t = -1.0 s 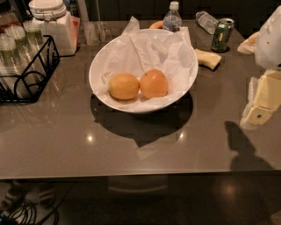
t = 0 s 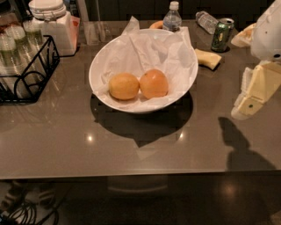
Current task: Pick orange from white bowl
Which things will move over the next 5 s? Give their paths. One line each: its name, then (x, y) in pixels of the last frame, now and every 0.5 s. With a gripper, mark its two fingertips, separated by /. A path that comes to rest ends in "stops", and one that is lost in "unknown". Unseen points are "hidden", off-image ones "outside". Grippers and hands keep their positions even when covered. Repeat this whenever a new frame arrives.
robot gripper: (236, 115)/(233, 42) (209, 96)/(202, 29) (179, 81)/(167, 21) (172, 80)/(163, 22) (160, 76)/(155, 25) (154, 73)/(151, 34) (148, 78)/(146, 41) (149, 82)/(149, 47) (150, 85)/(152, 52) (152, 89)/(156, 57) (152, 92)/(157, 62)

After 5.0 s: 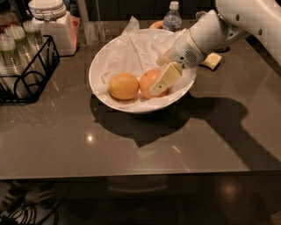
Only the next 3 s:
reddish orange: (154, 84) (154, 84) (154, 83) (156, 84) (156, 84) (157, 76) (157, 67)
robot gripper: (152, 92)/(157, 62) (150, 94)/(155, 66) (148, 95)/(153, 68) (148, 94)/(152, 73) (148, 94)/(152, 74) (149, 87)/(152, 63) (149, 80)/(152, 51)

